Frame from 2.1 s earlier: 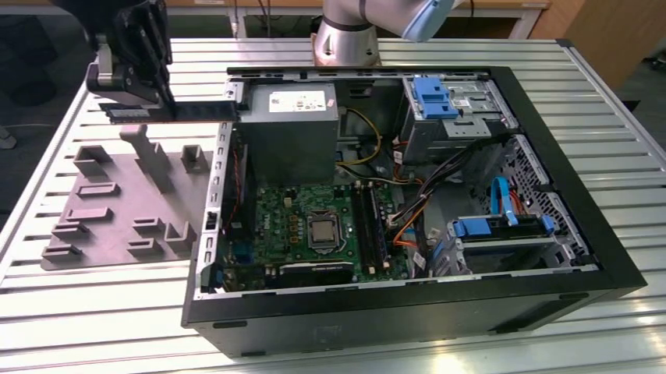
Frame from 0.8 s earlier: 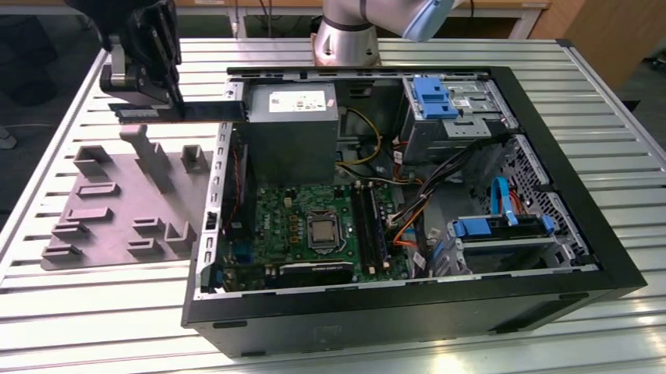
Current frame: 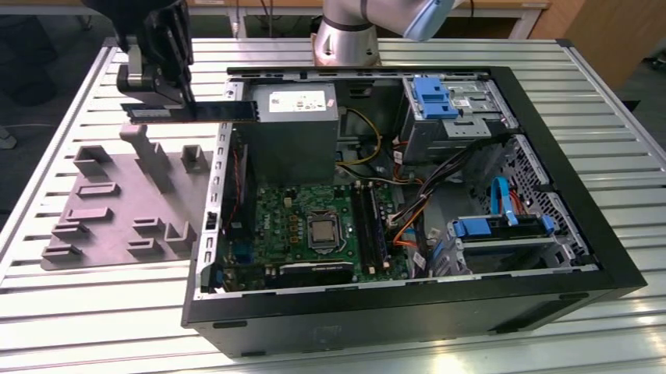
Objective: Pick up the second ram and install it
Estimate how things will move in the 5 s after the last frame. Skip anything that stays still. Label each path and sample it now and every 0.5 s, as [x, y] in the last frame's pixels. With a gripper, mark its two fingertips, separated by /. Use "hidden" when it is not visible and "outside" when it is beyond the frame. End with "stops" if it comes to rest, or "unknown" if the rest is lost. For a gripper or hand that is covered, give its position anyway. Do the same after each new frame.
RAM stick: [190, 111] [198, 111] [205, 111] [211, 111] [216, 111] [221, 111] [226, 111] [230, 111] [235, 111] [239, 111] [244, 111]
gripper: [189, 135]/[189, 138] [198, 135]/[197, 138] [204, 135]/[203, 138] [209, 135]/[209, 138] [213, 135]/[213, 138] [218, 135]/[217, 138] [223, 134]/[222, 137] [227, 134]/[227, 137] [232, 134]/[231, 137] [236, 134]/[235, 137] [240, 134]/[239, 137]

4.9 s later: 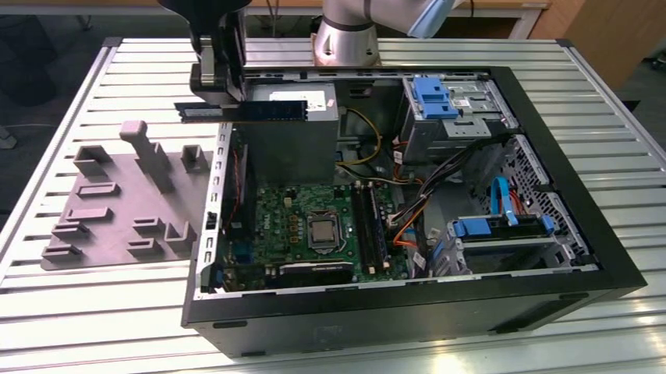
RAM stick: [242, 111] [249, 111] [255, 111] [262, 111] [271, 111] [287, 110] [304, 110] [321, 110] [333, 110] [346, 110] [355, 110]
gripper: [239, 134]/[239, 137] [243, 133]/[242, 136] [247, 133]/[247, 136] [254, 133]/[254, 136] [266, 132]/[265, 135] [280, 132]/[280, 135] [295, 131]/[295, 134] [311, 131]/[311, 133] [323, 130]/[323, 133] [339, 130]/[339, 133] [348, 129]/[349, 132]

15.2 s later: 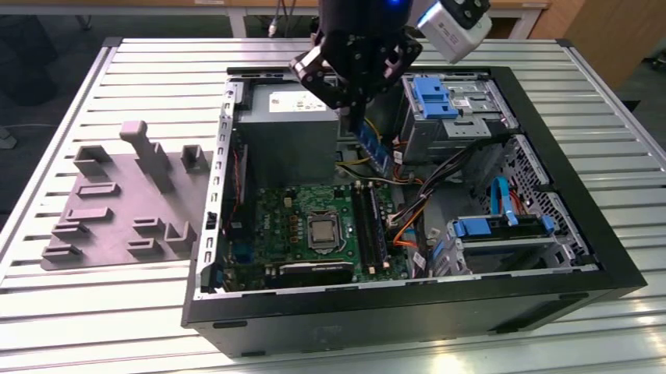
RAM stick: [360, 123] [359, 123] [359, 124] [358, 124] [357, 125] [357, 125] [357, 125] [357, 126] [357, 131] [357, 136] [358, 141]
gripper: [352, 139]/[349, 141] [352, 141]/[349, 142] [352, 142]/[349, 142] [352, 142]/[349, 143] [352, 143]/[349, 144] [353, 144]/[349, 144] [353, 144]/[349, 144] [353, 144]/[350, 145] [355, 147]/[351, 148] [355, 152]/[351, 152] [356, 154]/[352, 154]

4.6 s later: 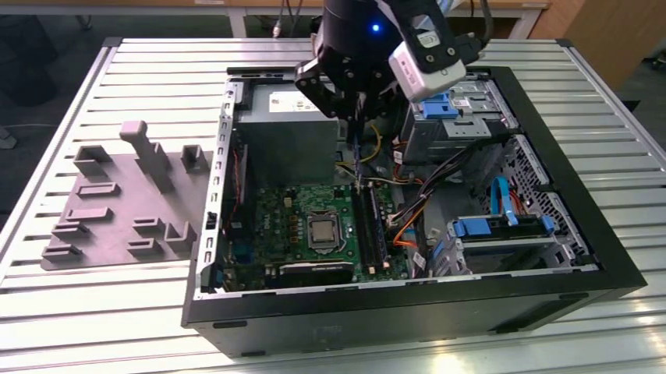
RAM stick: [357, 137] [359, 142] [361, 148] [362, 153] [364, 159] [364, 160] [364, 160] [364, 160] [364, 161] [364, 166] [363, 170]
gripper: [355, 152]/[352, 152] [356, 155]/[353, 155] [360, 159]/[357, 159] [361, 164]/[357, 164] [362, 168]/[358, 168] [362, 168]/[359, 168] [362, 168]/[359, 168] [362, 168]/[359, 168] [362, 168]/[359, 168] [361, 172]/[358, 172] [361, 176]/[358, 176]

